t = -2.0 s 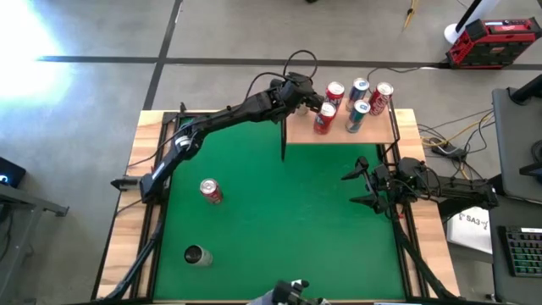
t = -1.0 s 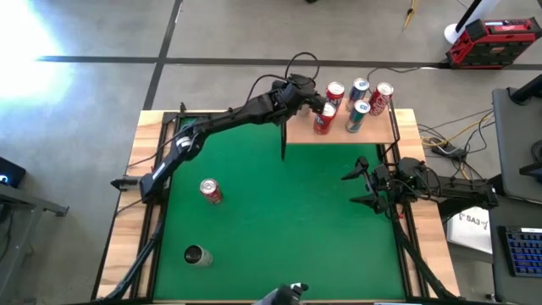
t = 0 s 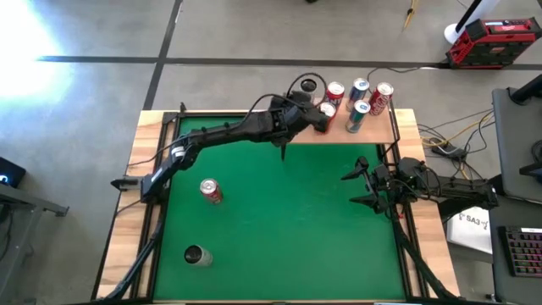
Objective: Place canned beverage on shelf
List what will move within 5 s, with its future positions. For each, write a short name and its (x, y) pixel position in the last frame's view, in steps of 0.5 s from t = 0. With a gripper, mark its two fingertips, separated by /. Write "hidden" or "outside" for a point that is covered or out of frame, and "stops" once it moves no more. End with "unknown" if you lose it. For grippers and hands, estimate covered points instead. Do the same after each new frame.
red soda can: (212, 191) (212, 191) (212, 191) (212, 191) (212, 191) (212, 191) (212, 191) (210, 191) (221, 193) (250, 194) (271, 199)
robot's left gripper: (299, 97)/(319, 105) (273, 133)/(295, 137) (259, 169)/(280, 173) (217, 186)/(236, 186) (203, 200)/(220, 192) (201, 198)/(222, 187) (201, 199)/(220, 185) (203, 194)/(217, 184) (214, 189)/(230, 187) (248, 185)/(262, 194) (275, 187)/(284, 201)

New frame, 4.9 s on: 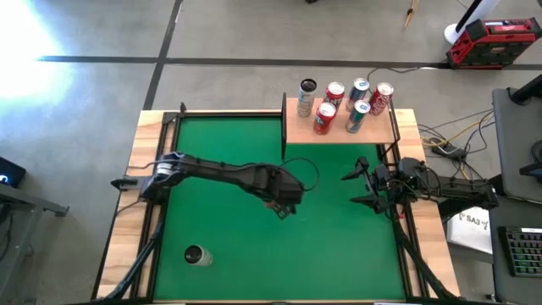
robot's left gripper: (270, 187)/(280, 200) (289, 192)/(293, 209) (301, 194)/(294, 213) (307, 189)/(298, 205) (283, 164)/(299, 170) (268, 186)/(282, 178) (266, 187)/(277, 177) (265, 192)/(276, 182) (260, 197)/(270, 187) (260, 201)/(269, 189) (257, 202)/(268, 187)

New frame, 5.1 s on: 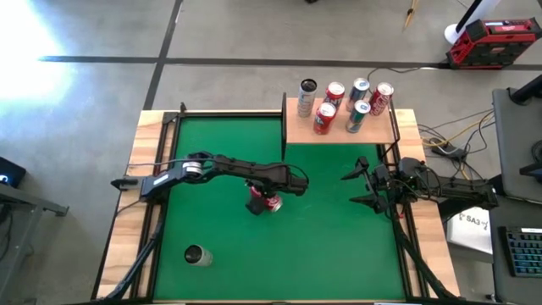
red soda can: (266, 198) (266, 197) (264, 187) (263, 182) (263, 191) (266, 191) hidden hidden hidden hidden hidden
robot's left gripper: (257, 202)/(268, 188) (257, 200)/(267, 190) (257, 188)/(271, 181) (257, 176)/(273, 172) (258, 181)/(274, 179) (263, 180)/(279, 178) (269, 185)/(285, 183) (268, 197)/(285, 194) (265, 203)/(287, 195) (267, 204)/(285, 197) (272, 199)/(288, 198)

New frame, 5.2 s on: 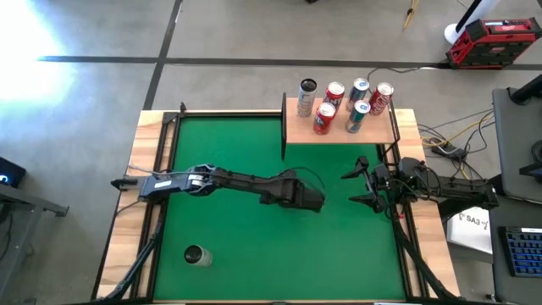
robot's left gripper: (283, 194)/(299, 195) (290, 174)/(305, 178) (289, 168)/(304, 172) (288, 169)/(306, 174) (276, 185)/(298, 190) (258, 213)/(282, 212) (219, 240)/(244, 233) (185, 247)/(210, 235) (184, 267)/(207, 249) (185, 267)/(206, 248) (190, 263)/(203, 251)

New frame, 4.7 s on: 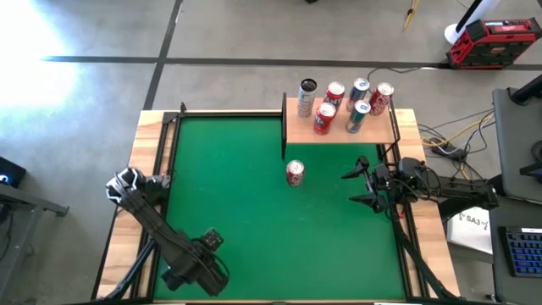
robot's left gripper: (186, 266)/(205, 248) (191, 261)/(203, 251) (213, 235)/(228, 235) (235, 210)/(248, 215) (250, 202)/(257, 216) (261, 204)/(262, 219) (263, 205)/(263, 220) (259, 203)/(264, 220) (249, 198)/(267, 214) (249, 208)/(272, 211) (251, 214)/(274, 207)

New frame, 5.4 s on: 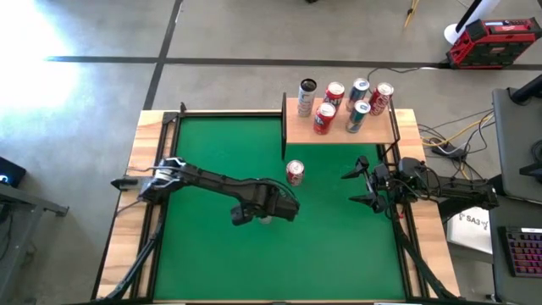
silver can with black lid: (263, 211) (279, 212) (277, 198) (275, 185) stops
robot's left gripper: (253, 214)/(272, 208) (270, 213)/(284, 212) (271, 196)/(284, 196) (268, 183)/(283, 185) (268, 185)/(284, 187) (264, 188)/(286, 193) (217, 180)/(240, 187) (233, 158)/(246, 173) (236, 153)/(245, 171) (220, 148)/(229, 166) (212, 151)/(219, 168)

